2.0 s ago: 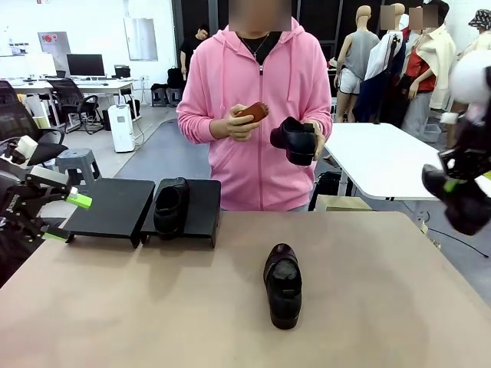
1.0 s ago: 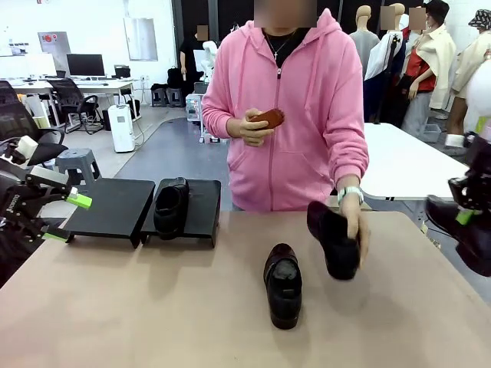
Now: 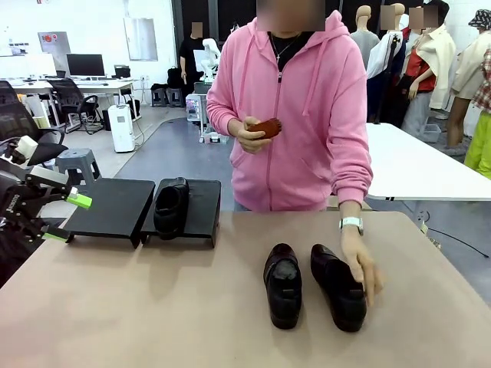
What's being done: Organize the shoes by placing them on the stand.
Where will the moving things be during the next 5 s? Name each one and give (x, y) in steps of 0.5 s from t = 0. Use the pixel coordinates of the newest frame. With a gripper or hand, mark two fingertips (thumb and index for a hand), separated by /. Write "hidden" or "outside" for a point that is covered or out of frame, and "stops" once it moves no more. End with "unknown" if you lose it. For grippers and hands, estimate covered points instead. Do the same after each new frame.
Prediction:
black leather shoe: hidden (460, 222) (348, 250) (236, 277) (218, 293) (224, 296) stops
brown wooden shoe brush: (265, 129) (250, 173) hidden hidden hidden hidden hidden hidden hidden hidden hidden
hand on the left: (259, 122)/(265, 133) (247, 169)/(254, 179) outside outside outside outside outside (245, 214)/(238, 225) (241, 215)/(236, 225) (238, 215)/(233, 226) (236, 215)/(231, 226)
hand on the right: (359, 281)/(371, 305) (318, 202)/(312, 212) (311, 208)/(310, 218) (304, 214)/(307, 224) outside outside (311, 215)/(316, 225) (321, 215)/(325, 225) (329, 216)/(333, 226) stops
robot's right gripper: outside (454, 208)/(452, 208) (299, 244)/(297, 244) (205, 257)/(204, 257) (201, 279)/(200, 278) (219, 282)/(214, 282) (228, 264)/(202, 261) (369, 207)/(323, 199) (474, 204)/(442, 176) (467, 235)/(444, 207) (471, 235)/(447, 207)

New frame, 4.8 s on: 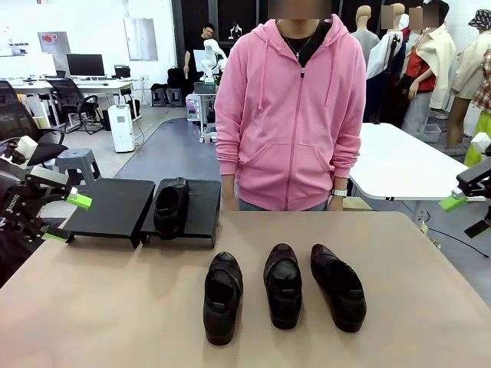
black leather shoe: (222, 298) (222, 298) (222, 298) (222, 298) (222, 298) (222, 298) (222, 298) (222, 298) (222, 290) (217, 251) (202, 212)
robot's left gripper: (88, 206)/(68, 234) (88, 206)/(68, 234) (88, 206)/(68, 234) (200, 227)/(160, 245) (224, 261)/(180, 266) (230, 290)/(189, 290) (229, 292)/(191, 293) (221, 294)/(195, 295) (212, 294)/(205, 295) (212, 275)/(211, 275) (181, 206)/(179, 206)

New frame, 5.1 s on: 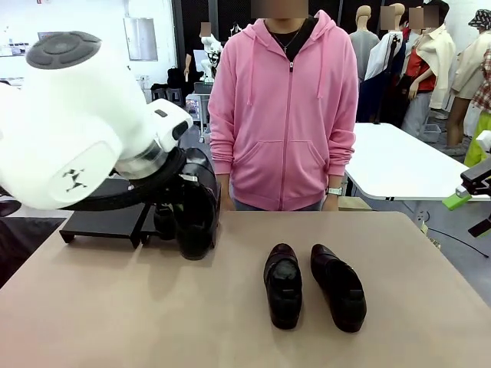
black leather shoe: (196, 204) (204, 208) (210, 199) (210, 184) (205, 194) (199, 203) stops
robot's left gripper: (183, 210)/(181, 211) (196, 226)/(194, 226) (194, 186)/(193, 186) (204, 185)/(202, 185) (194, 191)/(193, 191) (197, 190)/(186, 190) (201, 172)/(174, 172) (184, 219)/(146, 226) (117, 210)/(92, 237) (115, 214)/(91, 240) (113, 213)/(88, 239)

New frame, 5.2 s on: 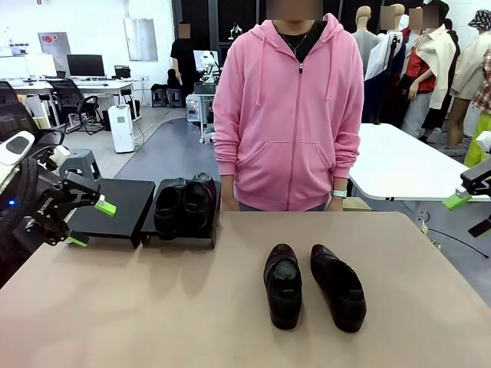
black leather shoe: (283, 286) (283, 286) (283, 286) (283, 286) (283, 286) (283, 286) (283, 286) (284, 285) (294, 282) (297, 285) (285, 288)
hand on the left: (238, 216)/(232, 227) (245, 217)/(239, 228) (252, 216)/(247, 227) (244, 216)/(238, 227) (236, 216)/(230, 227) (234, 216)/(229, 227) (236, 216)/(231, 227) stops
robot's right gripper: (471, 235)/(447, 207) (462, 230)/(435, 206) (344, 248)/(303, 250) (339, 267)/(300, 271) (321, 276)/(282, 272) (319, 296)/(283, 288) (305, 300)/(286, 295) (296, 295)/(294, 295) (315, 290)/(312, 290) (328, 299)/(325, 299) (297, 298)/(295, 298)

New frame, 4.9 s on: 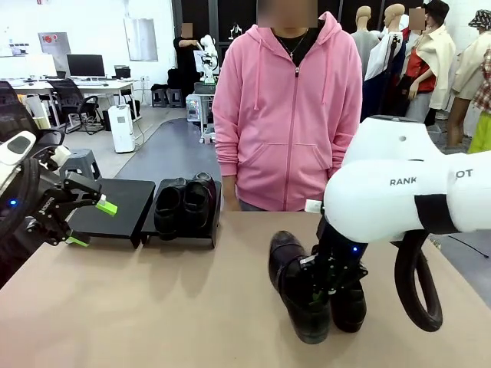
black leather shoe: (299, 287) (226, 295) (171, 301) (184, 293) (185, 298) stops
robot's right gripper: (314, 300)/(311, 300) (201, 293)/(199, 293) (176, 316)/(173, 315) (194, 305)/(191, 304) (204, 306)/(183, 299) (293, 260)/(248, 257) (391, 239)/(369, 221) (432, 249)/(415, 215) stops

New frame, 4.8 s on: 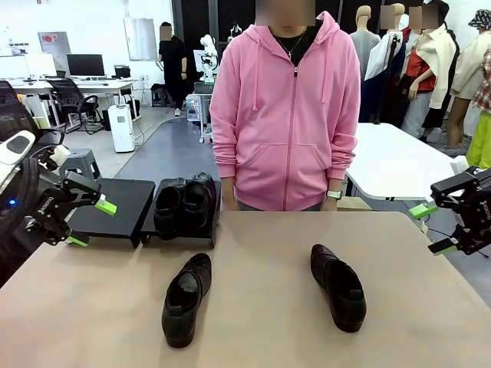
black leather shoe: (186, 300) (186, 300) (186, 300) (186, 300) (186, 300) (186, 300) (186, 300) (186, 300) (187, 300) (174, 289) (158, 276)
robot's left gripper: (113, 212)/(89, 239) (125, 216)/(99, 241) (220, 289)/(172, 298) (214, 283)/(168, 294) (218, 275)/(177, 278) (222, 282)/(184, 283) (225, 291)/(188, 290) (216, 299)/(194, 297) (206, 298)/(203, 298) (202, 288)/(201, 288) (169, 277)/(168, 277)

